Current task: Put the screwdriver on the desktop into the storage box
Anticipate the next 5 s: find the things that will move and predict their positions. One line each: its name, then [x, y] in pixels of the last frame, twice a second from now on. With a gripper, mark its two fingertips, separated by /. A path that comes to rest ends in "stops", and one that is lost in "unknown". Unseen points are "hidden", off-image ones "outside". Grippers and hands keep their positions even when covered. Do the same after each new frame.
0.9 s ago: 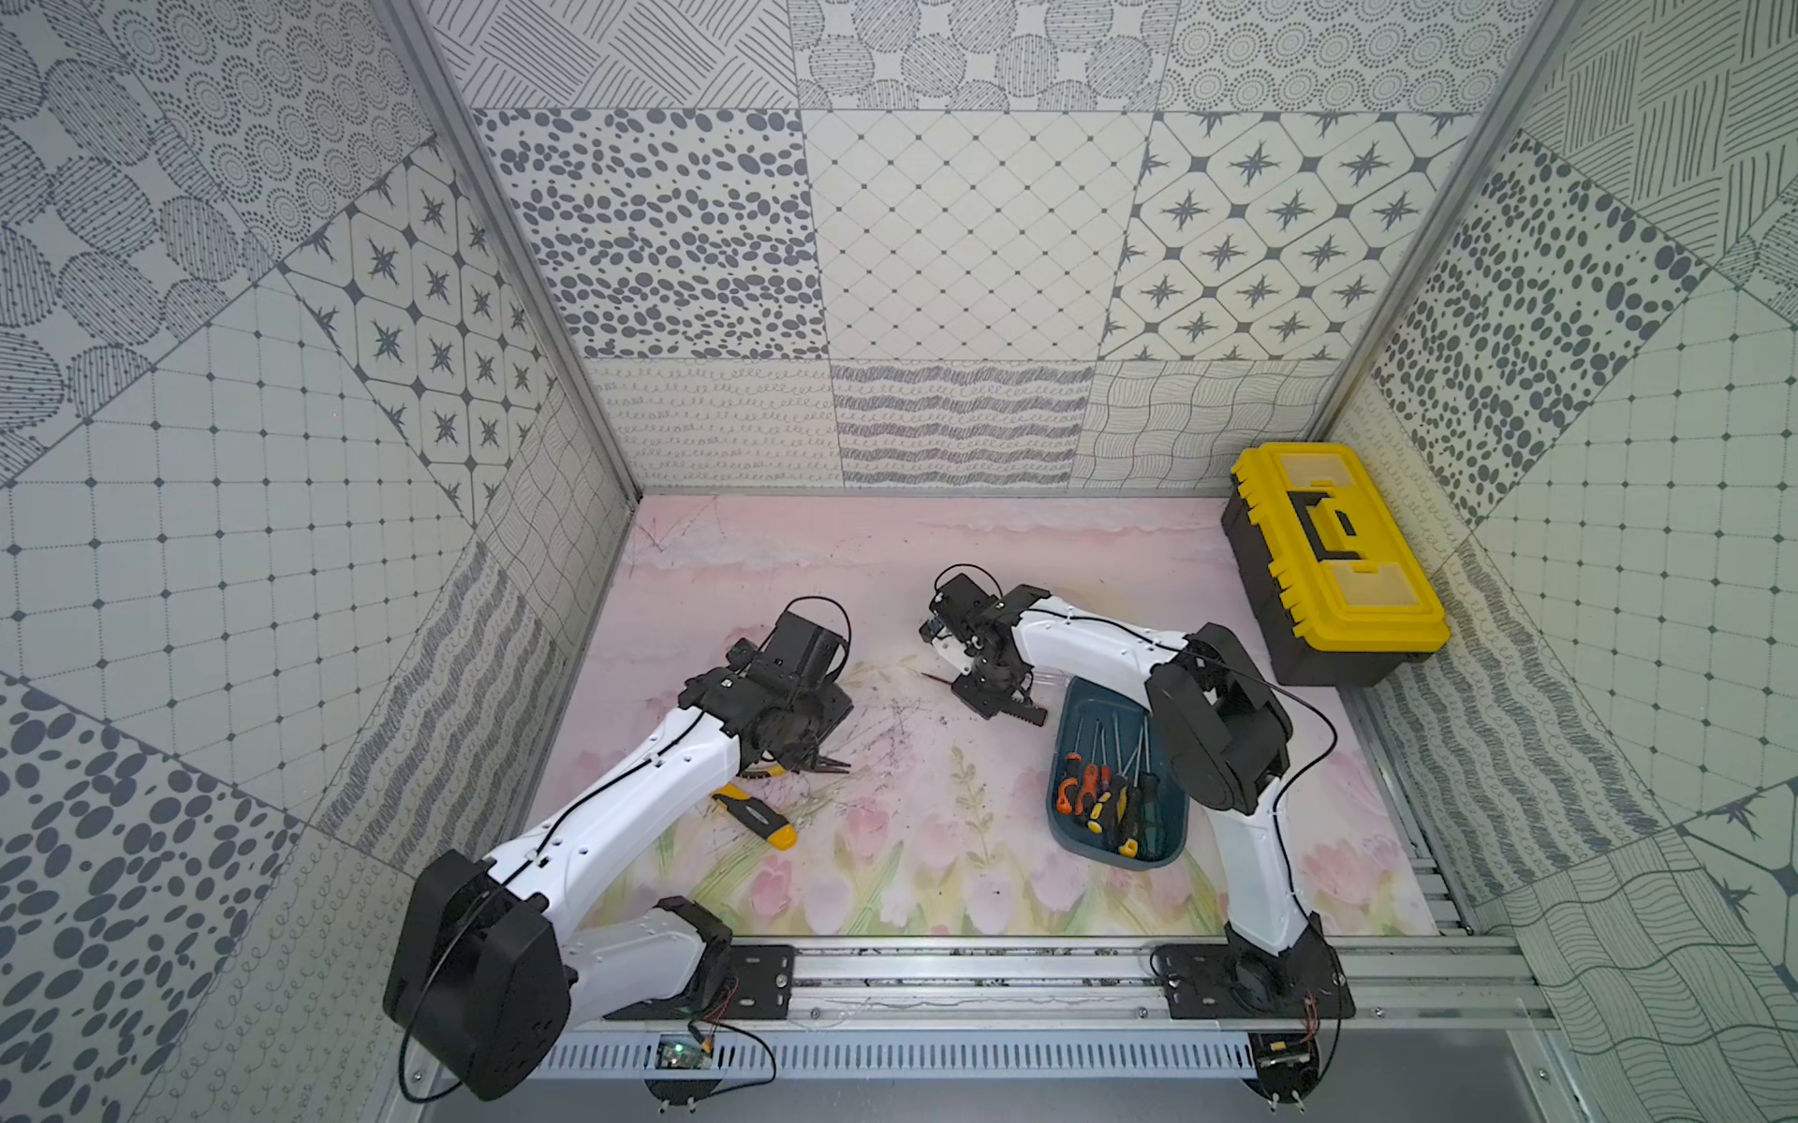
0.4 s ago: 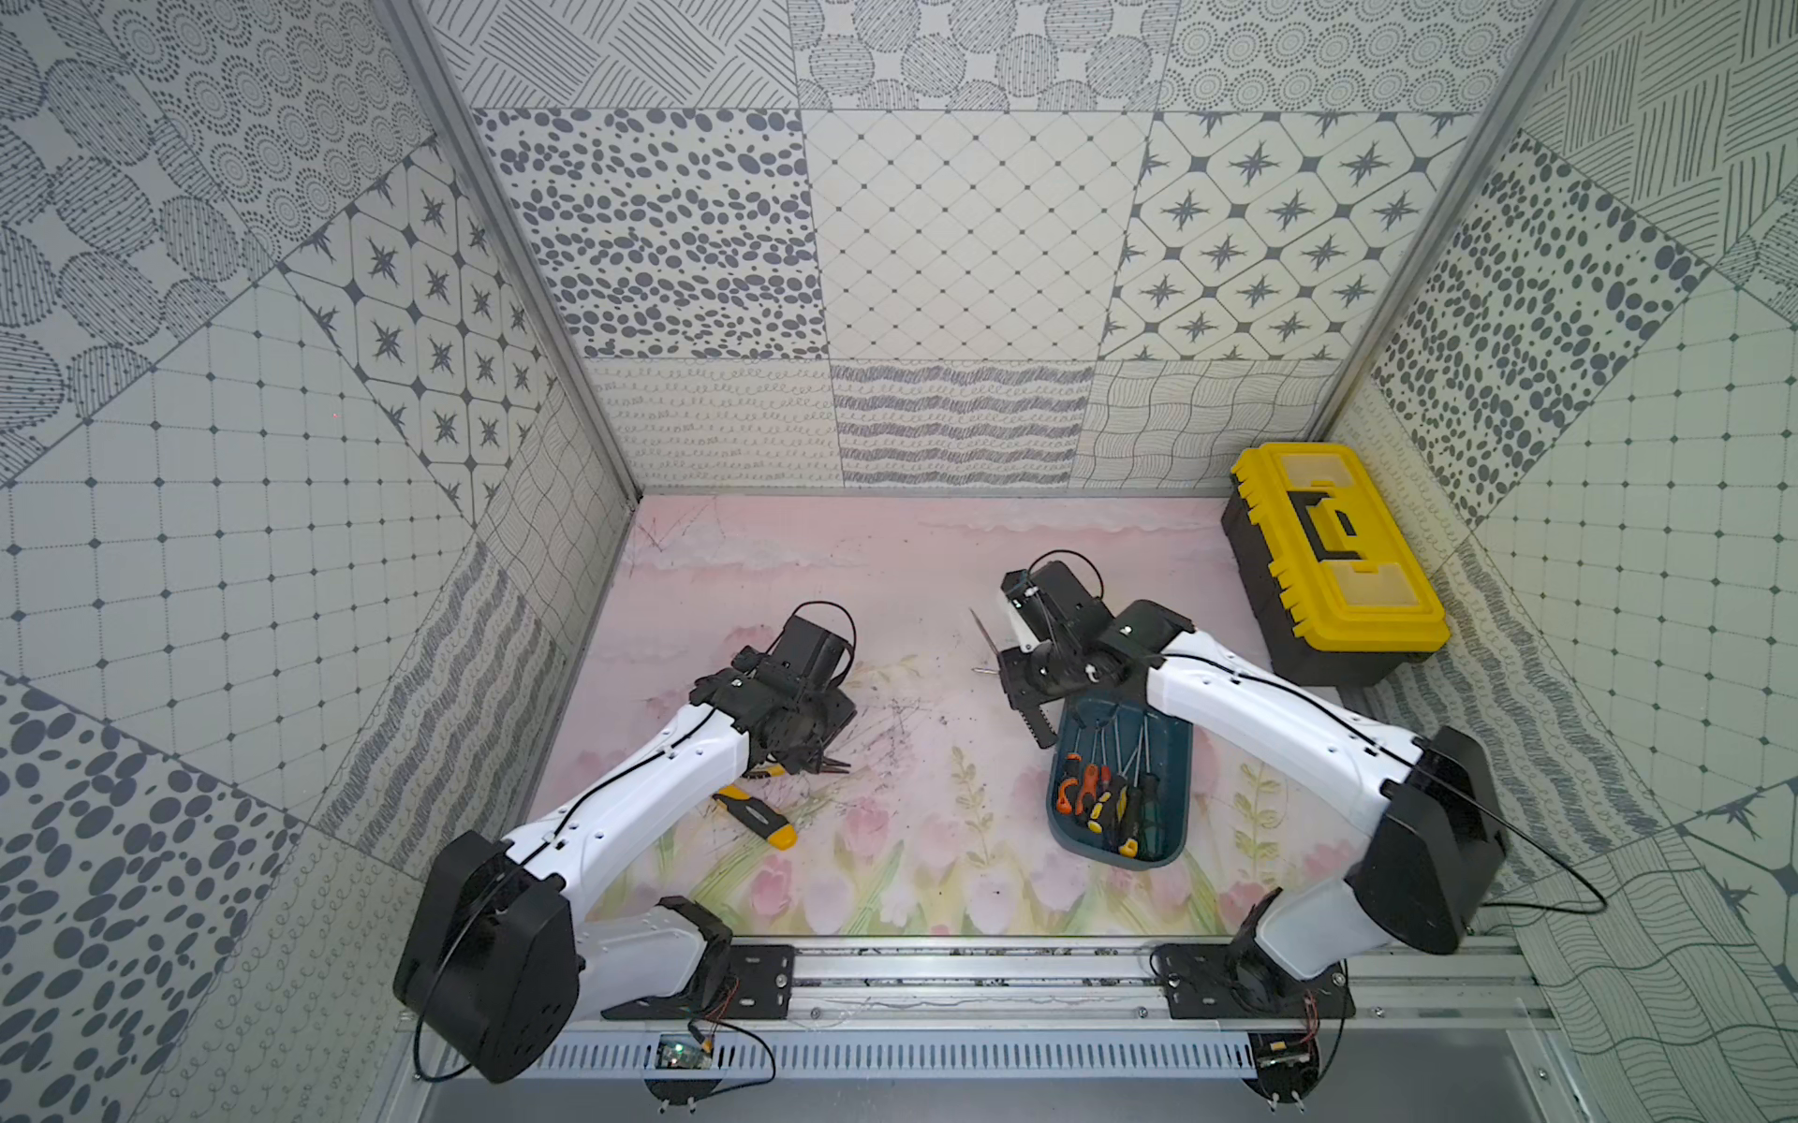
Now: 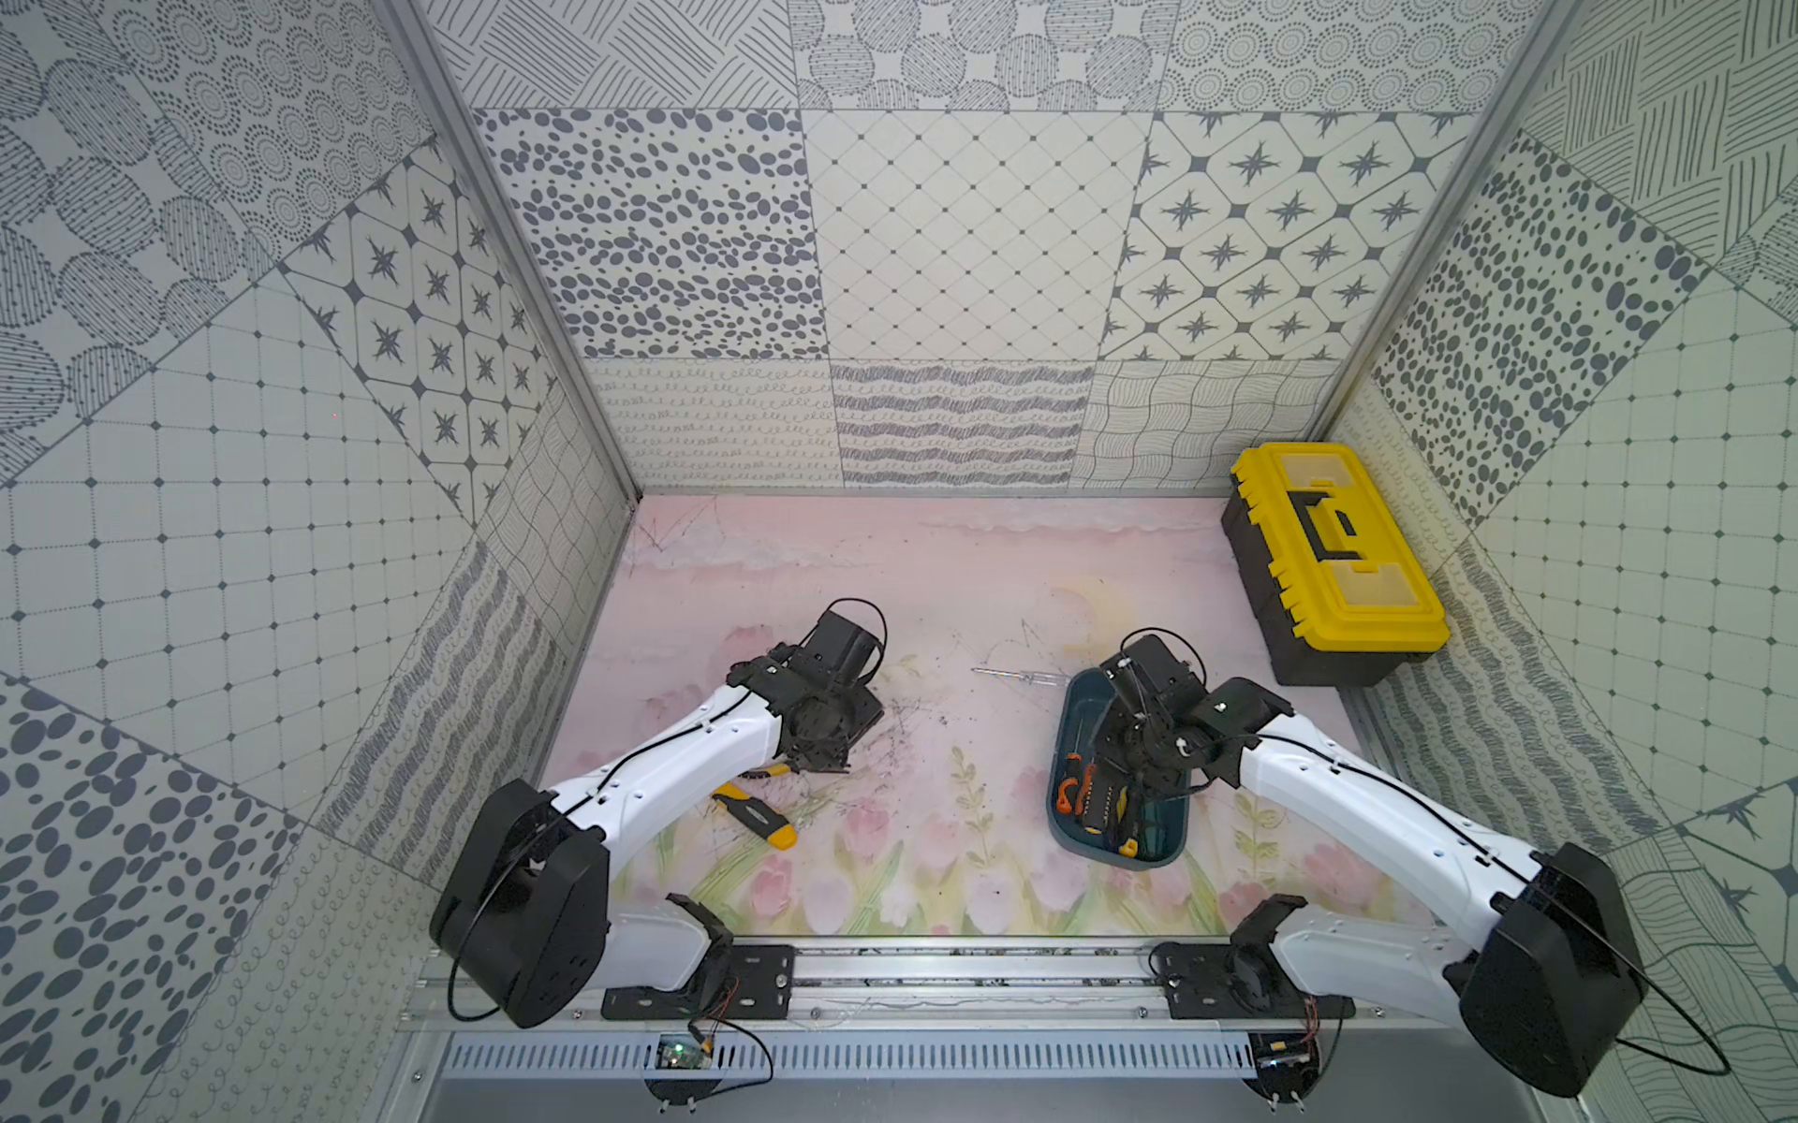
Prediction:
clear-handled screwdriver: [1020, 674] [1020, 674] [1020, 674] [1020, 674] [1020, 674] [1020, 674] [1020, 647] [1082, 668] [1098, 770] stops
robot's left gripper: [845, 733]/[868, 709] [844, 736]/[867, 712] [829, 732]/[852, 707] [820, 721]/[843, 697] [830, 708]/[852, 684] [830, 706]/[852, 682] [832, 701]/[853, 677] [856, 705]/[880, 684] [880, 715]/[905, 696] [823, 712]/[859, 687] [695, 725]/[763, 694]
robot's right gripper: [1096, 754]/[1108, 762] [1077, 751]/[1108, 771] [1020, 654]/[1052, 641] [1026, 683]/[1043, 661] [1028, 683]/[1040, 666] [1028, 679]/[1033, 671] [1001, 649]/[1007, 642] [1094, 686]/[1106, 688] [1089, 773]/[1105, 781] [1149, 664]/[1219, 686] [1191, 675]/[1255, 697]

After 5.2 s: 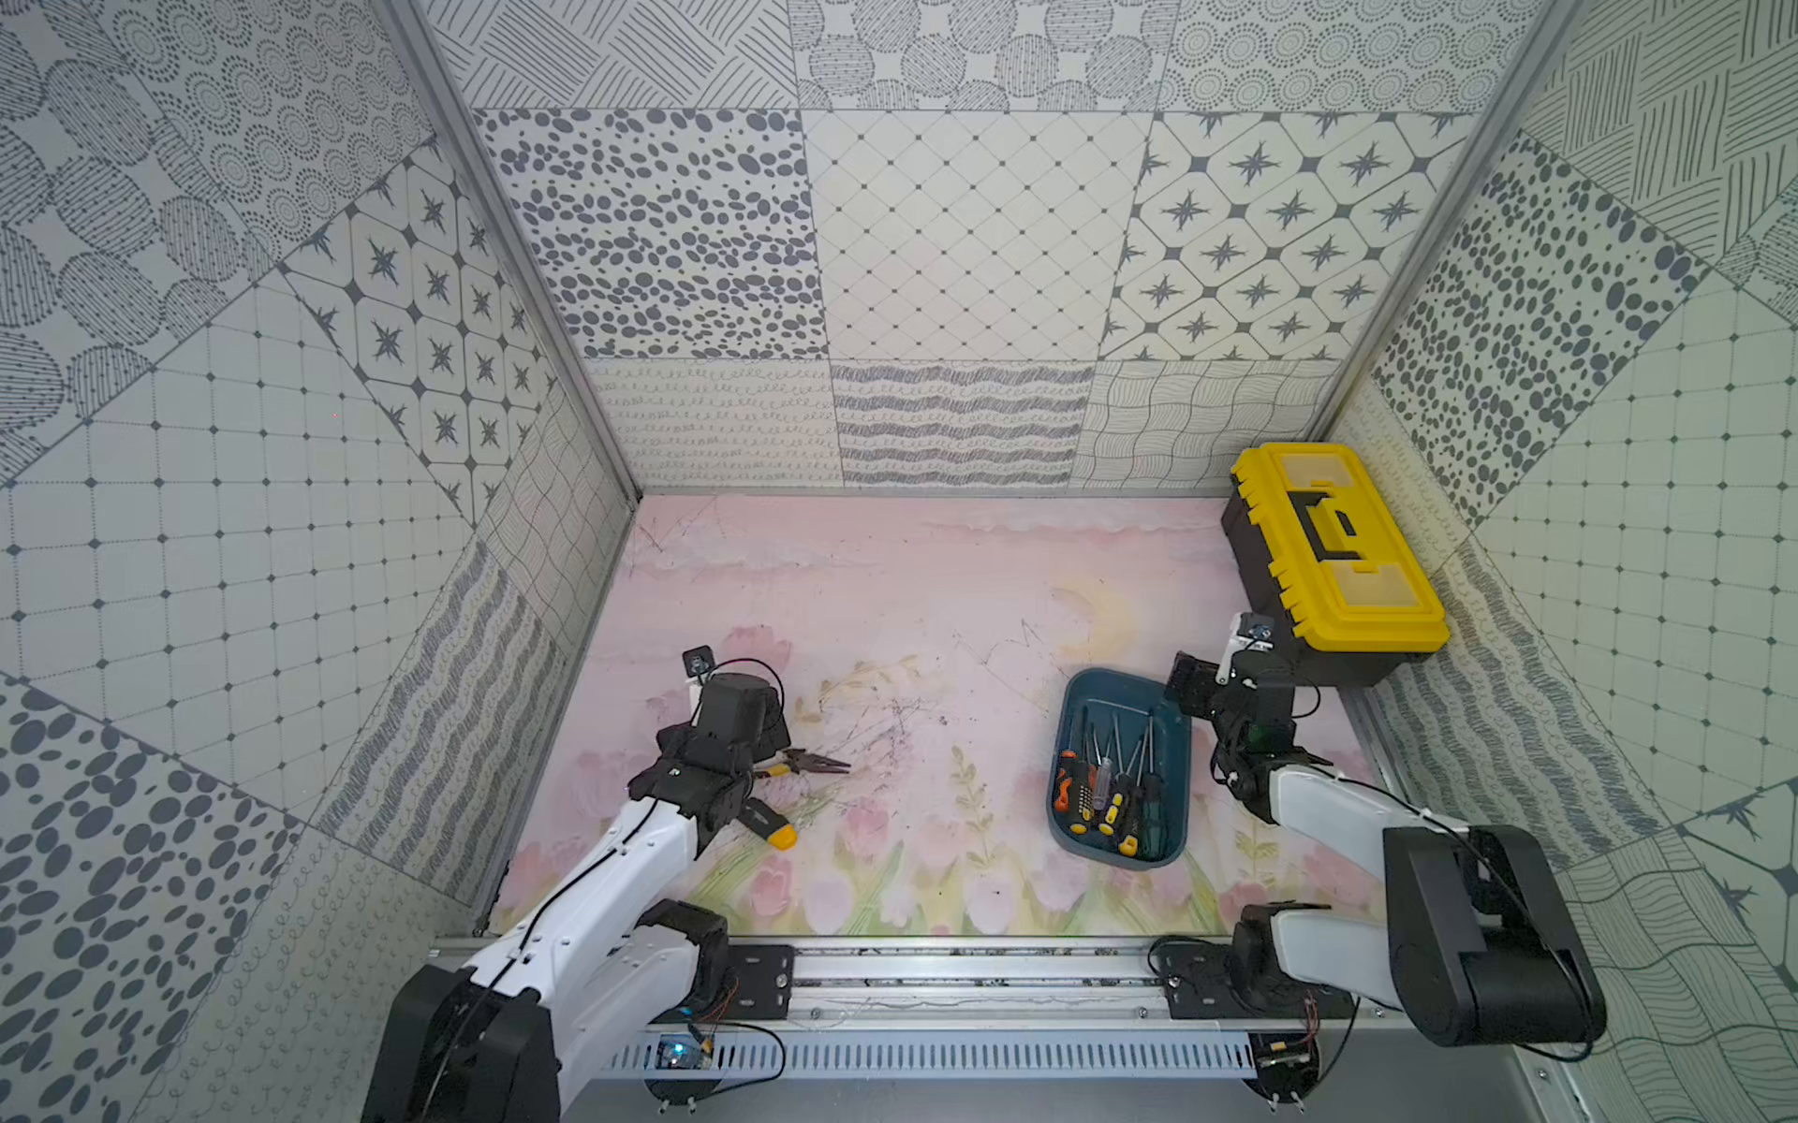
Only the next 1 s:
robot's left gripper: [688, 726]/[758, 703] [693, 707]/[763, 697] [729, 673]/[793, 672]
robot's right gripper: [1179, 656]/[1242, 672] [1158, 635]/[1221, 641] [1160, 635]/[1224, 642]

